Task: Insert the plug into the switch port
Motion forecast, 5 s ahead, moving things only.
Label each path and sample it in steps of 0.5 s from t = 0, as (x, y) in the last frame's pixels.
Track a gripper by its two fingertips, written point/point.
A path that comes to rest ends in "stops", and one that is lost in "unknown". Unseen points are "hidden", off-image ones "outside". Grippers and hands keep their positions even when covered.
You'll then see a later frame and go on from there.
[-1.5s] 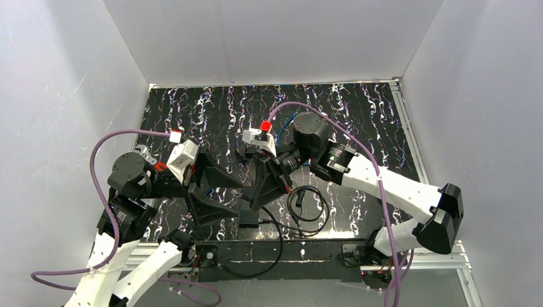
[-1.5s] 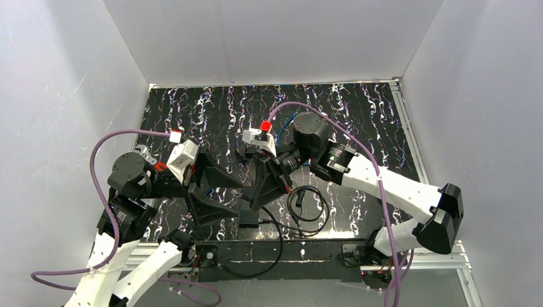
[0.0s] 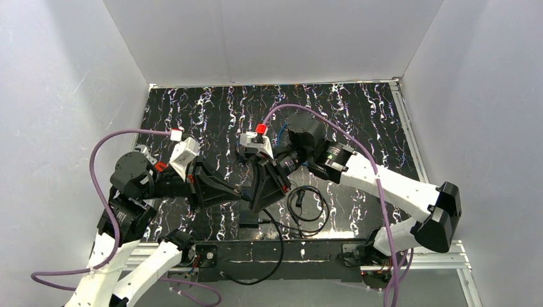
black cable with plugs: (282, 244) (294, 234) (298, 229) (302, 229) (305, 226) (309, 222) (308, 221) (314, 223) (322, 227) (330, 230) (325, 237)
left gripper: (240, 192)/(239, 196) (250, 178)/(248, 182) (250, 169)/(248, 172) (249, 168)/(248, 171) (249, 166)/(248, 170) (250, 165)/(249, 169) (251, 165)/(249, 168) (249, 163)/(249, 170) (247, 161)/(249, 172) (244, 159)/(249, 175) (243, 163)/(250, 181)
right gripper: (252, 209)/(256, 210) (260, 184)/(264, 199) (261, 170)/(260, 185) (252, 173)/(251, 180) (251, 170)/(249, 176) (252, 170)/(250, 174) (252, 169)/(250, 173) (257, 173)/(255, 177) (263, 177)/(261, 182) (269, 182)/(267, 186) (266, 191)/(265, 195)

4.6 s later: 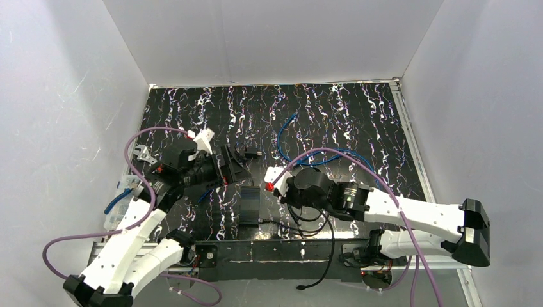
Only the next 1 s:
black cable with plugs: (332, 231) (323, 239) (316, 246)
left gripper: (243, 159)/(249, 176) (243, 165)/(250, 183) (242, 170)/(250, 188)
right gripper: (270, 183)/(268, 187) (266, 193)/(264, 197) (262, 201)/(260, 205)

